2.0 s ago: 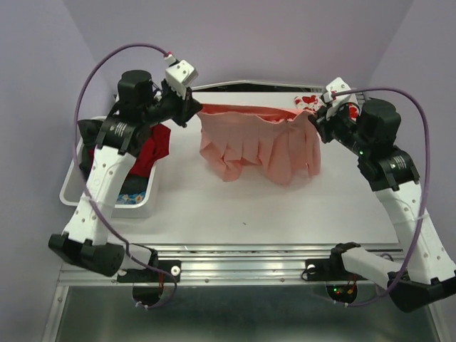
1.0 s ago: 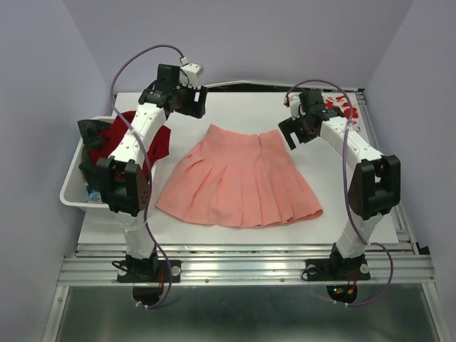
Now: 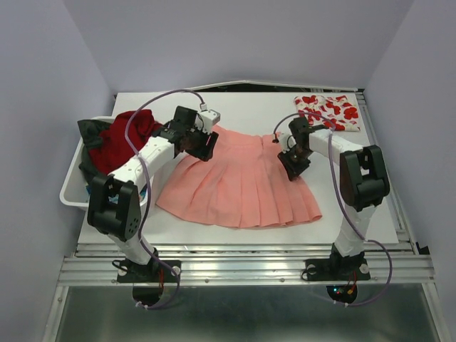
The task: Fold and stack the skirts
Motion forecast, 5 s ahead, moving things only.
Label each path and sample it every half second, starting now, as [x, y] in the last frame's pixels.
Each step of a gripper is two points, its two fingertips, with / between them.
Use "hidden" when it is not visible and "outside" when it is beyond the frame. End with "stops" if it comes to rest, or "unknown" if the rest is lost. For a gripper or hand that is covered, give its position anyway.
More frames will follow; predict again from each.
pink pleated skirt: [238, 184] [238, 185] [239, 185] [237, 180] [236, 179] [231, 175] [235, 187] [234, 197] [234, 204] stops
robot's left gripper: [199, 148]/[212, 156] [206, 117]/[222, 125] [210, 130]/[217, 133] [205, 130]/[205, 130] [207, 125]/[207, 125] [213, 148]/[213, 148] [213, 189]/[213, 189] [210, 216]/[210, 216] [199, 236]/[199, 236] [200, 233]/[200, 233] [200, 231]/[200, 231]
robot's right gripper: [288, 179]/[293, 175] [278, 145]/[292, 138] [284, 141]/[298, 139] [272, 138]/[284, 138] [275, 139]/[275, 139] [297, 141]/[312, 131] [296, 162]/[307, 150] [266, 152]/[275, 143] [237, 157]/[243, 148] [222, 169]/[225, 162] [225, 176]/[226, 172]

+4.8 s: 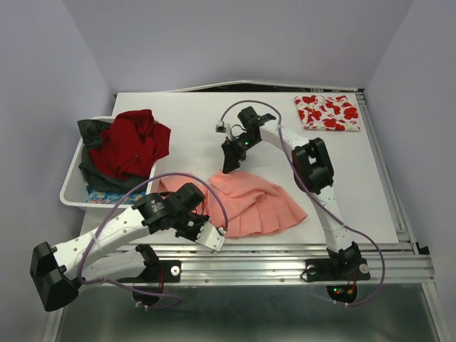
pink pleated skirt: [234, 204] [234, 203] [245, 183] [258, 158] [254, 176] [248, 182] [248, 177] [248, 175] [242, 180] [236, 185] [235, 186]
robot's left gripper: [200, 232]/[200, 232] [201, 229]/[201, 229] [192, 164]/[192, 164] [190, 127]/[190, 127] [179, 137]/[179, 137] [206, 131]/[206, 131] [199, 100]/[216, 107] [192, 140]/[207, 146] [197, 156]/[211, 161] [212, 142]/[224, 149] [220, 135]/[233, 145]
robot's right gripper: [222, 173]/[225, 167] [228, 173]/[228, 173] [276, 124]/[276, 124] [308, 110]/[309, 110] [319, 117]/[319, 117] [298, 142]/[298, 142] [301, 126]/[316, 127] [291, 163]/[294, 161] [271, 200]/[273, 198] [259, 155]/[263, 154] [279, 159]/[285, 156]

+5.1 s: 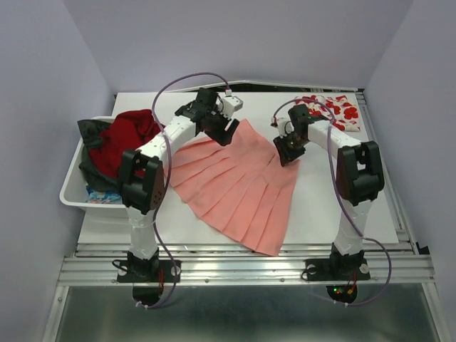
pink pleated skirt: [235, 185] [237, 189] [231, 197] [229, 182] stops
robot's left gripper: [218, 132]/[231, 143] [214, 151]/[226, 160] [231, 160]/[233, 161] [251, 148]/[254, 153] [249, 125]/[259, 135] [276, 191]/[284, 204] [270, 219]/[270, 219] [274, 190]/[279, 201] [270, 192]/[278, 204] [271, 187]/[279, 197] [273, 191]/[277, 196]
robot's right gripper: [281, 164]/[287, 161] [287, 179]/[287, 179] [279, 196]/[279, 196] [275, 188]/[280, 188] [289, 176]/[293, 177] [284, 184]/[287, 185] [281, 186]/[281, 186] stops

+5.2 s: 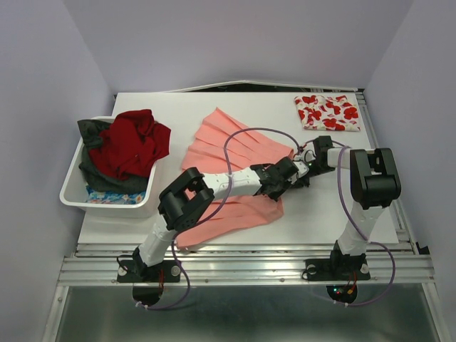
pink pleated skirt: [226, 182] [226, 183] [227, 185] [228, 184] [229, 184] [233, 183] [236, 184] [236, 185] [235, 186] [234, 191] [232, 196]
robot's left gripper: [275, 193]/[275, 193] [276, 190]/[277, 191] [282, 192]/[283, 193] [274, 190]/[281, 199] [245, 165]/[255, 178] [227, 211]/[228, 222] [243, 223]/[242, 233] [241, 132]/[246, 142] [214, 110]/[223, 118] [211, 152]/[217, 158] [210, 116]/[220, 128]
robot's right gripper: [280, 187]/[280, 187] [280, 188]/[280, 188] [280, 188]/[280, 188] [283, 188]/[284, 188] [294, 168]/[302, 169] [285, 156]/[289, 157] [284, 134]/[290, 133] [266, 135]/[275, 131] [258, 141]/[265, 137] [249, 149]/[253, 144] [243, 165]/[246, 158]

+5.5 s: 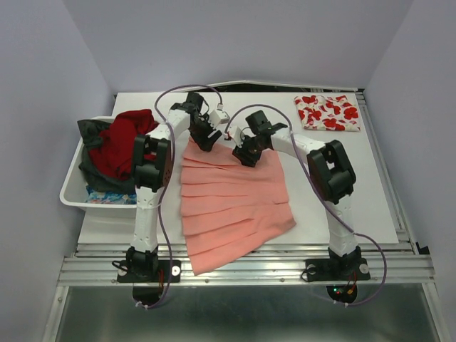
pink pleated skirt: [231, 202] [231, 203] [229, 203] [229, 203] [229, 202] [230, 197] [232, 183] [242, 156] [247, 166] [249, 166] [252, 165]
robot's left gripper: [202, 139]/[210, 151] [201, 146]/[206, 156] [199, 145]/[205, 156] [198, 144]/[205, 156] [196, 141]/[202, 153] [193, 148]/[194, 150] [201, 109]/[201, 109] [205, 85]/[205, 85] [207, 132]/[207, 132] [213, 171]/[213, 171] [215, 122]/[215, 122]
robot's right gripper: [245, 165]/[248, 155] [270, 147]/[277, 137] [267, 156]/[272, 147] [262, 145]/[269, 137] [263, 158]/[265, 155] [265, 158]/[265, 157] [274, 135]/[274, 135] [283, 109]/[284, 109] [288, 137]/[288, 136] [290, 152]/[290, 151] [292, 128]/[293, 128]

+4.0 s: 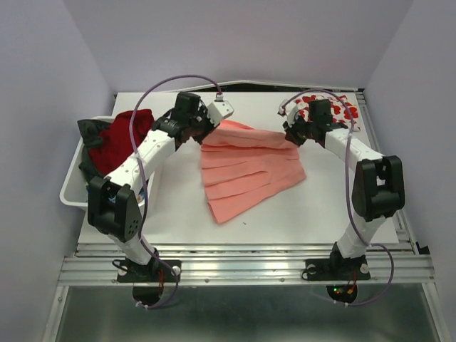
pink pleated skirt: [247, 166] [249, 166] [252, 165] [252, 170] [253, 174] [253, 178] [251, 181] [251, 181] [253, 180] [250, 171] [248, 166]
robot's left gripper: [207, 132]/[207, 132] [213, 171]/[213, 171] [215, 122]/[215, 122] [220, 186]/[220, 186] [221, 195]/[221, 195] [218, 163]/[218, 163] [207, 203]/[207, 204] [205, 181]/[213, 200] [209, 203]/[211, 209] [202, 156]/[205, 159] [197, 134]/[206, 139]
robot's right gripper: [288, 137]/[288, 136] [290, 152]/[290, 151] [292, 128]/[293, 128] [295, 160]/[295, 160] [296, 163]/[296, 163] [298, 150]/[298, 150] [289, 193]/[290, 190] [283, 164]/[292, 146] [288, 162]/[294, 155] [293, 185]/[298, 180] [285, 165]/[293, 161]

